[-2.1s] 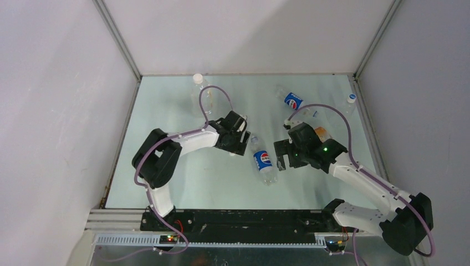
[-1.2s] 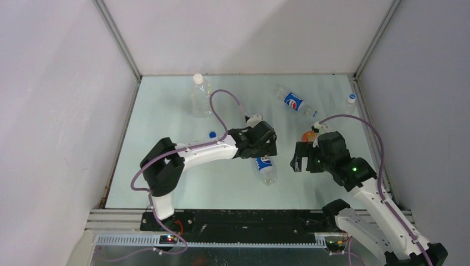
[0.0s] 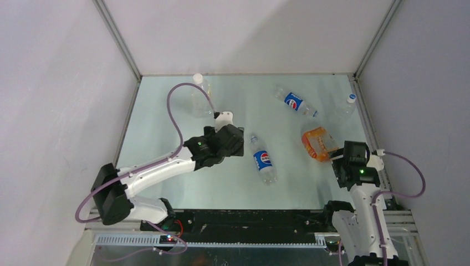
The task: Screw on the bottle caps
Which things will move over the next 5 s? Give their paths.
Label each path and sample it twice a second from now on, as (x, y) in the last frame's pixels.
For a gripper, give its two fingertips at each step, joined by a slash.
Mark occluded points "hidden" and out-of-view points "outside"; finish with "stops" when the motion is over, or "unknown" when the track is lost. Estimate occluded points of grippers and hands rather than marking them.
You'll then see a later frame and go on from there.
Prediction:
orange-labelled plastic bottle: (319, 144) (319, 144) (320, 144) (321, 146) (304, 151) (277, 156) (259, 160) (246, 160) (238, 159) (208, 153) (189, 154)
robot's left gripper: (218, 144)/(239, 145) (204, 144)/(226, 146) (202, 144)/(223, 148) (202, 142)/(222, 148) (210, 136)/(228, 149) (230, 139)/(243, 159) (234, 140)/(248, 161) (234, 146)/(246, 165) (240, 154)/(244, 161) (205, 148)/(212, 153) (186, 150)/(193, 155)
robot's right gripper: (332, 156)/(339, 176) (337, 162)/(333, 180) (340, 161)/(334, 174) (342, 163)/(340, 170) (333, 150)/(336, 156) (295, 134)/(302, 135) (267, 131)/(274, 129) (250, 133)/(255, 127) (242, 133)/(246, 127) (233, 137)/(248, 123) (230, 152)/(244, 141)

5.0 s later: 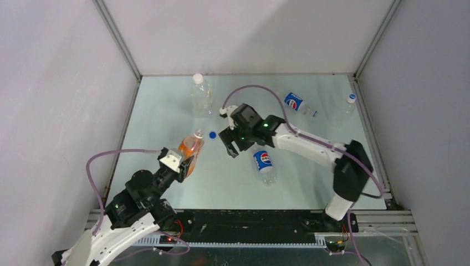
orange-labelled plastic bottle: (189, 154) (189, 156) (191, 159) (193, 161) (204, 163) (215, 163) (226, 162) (230, 162) (230, 164) stops
white bottle cap: (232, 152) (232, 152) (232, 152) (232, 152) hidden (260, 143) (263, 148) (263, 152) (259, 156) (257, 159) (258, 161)
robot's left gripper: (186, 150)/(193, 155) (185, 154)/(192, 160) (187, 157)/(193, 164) (190, 159)/(196, 165) (199, 159)/(205, 166) (216, 159)/(220, 167) (229, 156)/(230, 164) (233, 158)/(233, 167) (234, 161)/(233, 169) (234, 164)/(233, 172) (238, 164)/(236, 171)
robot's right gripper: (230, 152)/(244, 141) (229, 154)/(237, 147) (229, 155)/(236, 150) (230, 153)/(234, 150) (239, 152)/(243, 149) (257, 144)/(260, 139) (265, 152)/(266, 145) (263, 156)/(263, 148) (259, 160)/(258, 153) (258, 162)/(256, 155) (260, 166)/(258, 159)

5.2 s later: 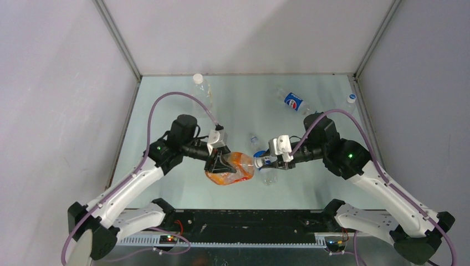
orange-labelled plastic bottle: (231, 168) (234, 162) (235, 159) (236, 156) (237, 153) (236, 151) (235, 154) (236, 160) (237, 165) (237, 165) (236, 161)
white bottle cap: (258, 162) (258, 153) (258, 148) (258, 144) (258, 139) (254, 136) (252, 139) (257, 148) (260, 155) stops
robot's left gripper: (238, 163)/(237, 171) (238, 156)/(239, 165) (238, 152)/(240, 161) (238, 150)/(240, 158) (238, 145)/(242, 154) (236, 144)/(241, 152) (229, 144)/(234, 151) (238, 154)/(239, 163) stops
robot's right gripper: (260, 165)/(258, 158) (258, 156)/(258, 149) (258, 151)/(259, 144) (258, 148)/(259, 141) (256, 140)/(260, 137) (252, 142)/(260, 139) (257, 155)/(268, 139) (268, 161)/(270, 138) (264, 161)/(263, 145) (262, 159)/(261, 148) (260, 156)/(259, 148)

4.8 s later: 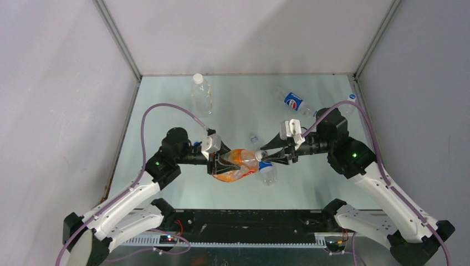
orange-labelled plastic bottle: (237, 165) (235, 154) (232, 149) (229, 158) (232, 164) (233, 164) (231, 162) (228, 152) (229, 154) (231, 163) (231, 163)
white bottle cap: (261, 155) (257, 146) (253, 140) (255, 151) (259, 158) (260, 159) (256, 157) (250, 147) (252, 149) (258, 159) (257, 159)
robot's left gripper: (240, 158)/(241, 167) (235, 150)/(238, 159) (229, 142)/(233, 151) (235, 155)/(235, 164) (238, 159)/(237, 167) (239, 158)/(238, 167) (234, 157)/(235, 165) (228, 148)/(231, 156) (231, 151)/(232, 160) (237, 158)/(237, 166) (236, 158)/(236, 167)
robot's right gripper: (261, 158)/(260, 150) (255, 146)/(258, 142) (257, 146)/(265, 137) (266, 163)/(267, 143) (263, 165)/(262, 150) (262, 164)/(261, 154) (258, 161)/(258, 154) (252, 151)/(256, 148) (265, 167)/(265, 147) (262, 168)/(260, 153) (258, 162)/(257, 156)

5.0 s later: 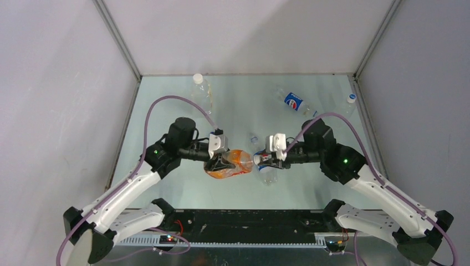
orange-labelled plastic bottle: (231, 163) (233, 153) (233, 148) (236, 159) (238, 161) (240, 155) (238, 150) (240, 149) (243, 149) (246, 149) (279, 140)
white bottle cap: (257, 159) (256, 151) (254, 143) (262, 155) (263, 158) (262, 151) (263, 147) (257, 141) (259, 138) (263, 137) (286, 129)
robot's left gripper: (236, 158)/(236, 166) (234, 149)/(236, 157) (230, 143)/(232, 151) (241, 154)/(241, 163) (242, 157)/(241, 166) (240, 150)/(243, 159) (239, 144)/(243, 152) (235, 145)/(240, 152) (238, 144)/(244, 151) (238, 143)/(244, 150) (202, 135)/(223, 147)
robot's right gripper: (257, 161)/(257, 156) (256, 149)/(258, 148) (262, 153)/(267, 140) (266, 166)/(264, 149) (262, 161)/(262, 155) (261, 150)/(264, 147) (263, 145)/(266, 145) (256, 139)/(264, 136) (253, 135)/(263, 131) (253, 133)/(257, 132) (304, 121)/(310, 121)

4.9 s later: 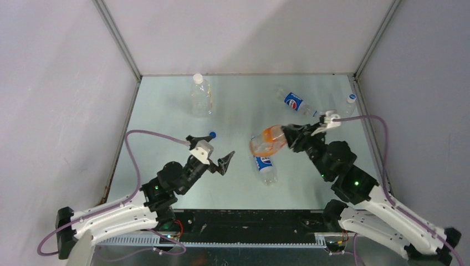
orange-labelled plastic bottle: (269, 140) (310, 140) (343, 139) (341, 139) (341, 139) (342, 141) (342, 142) hidden (342, 142) stops
white bottle cap: (286, 129) hidden hidden hidden hidden hidden hidden hidden (354, 128) stops
robot's left gripper: (214, 135)/(233, 150) (176, 136)/(200, 143) (171, 136)/(195, 143) (170, 136)/(193, 143) (171, 136)/(194, 143) (171, 136)/(195, 143) (179, 137)/(201, 145) (206, 151)/(226, 158) (196, 153)/(216, 149) (189, 143)/(205, 137) (191, 146)/(202, 142)
robot's right gripper: (284, 126)/(290, 125) (352, 121)/(359, 123) (357, 125)/(363, 128) (352, 124)/(358, 126) (347, 126)/(357, 128) (345, 126)/(361, 129) (335, 118)/(362, 121) (303, 148)/(327, 145) (289, 155)/(309, 148) (281, 156)/(300, 149) (280, 156)/(299, 149)

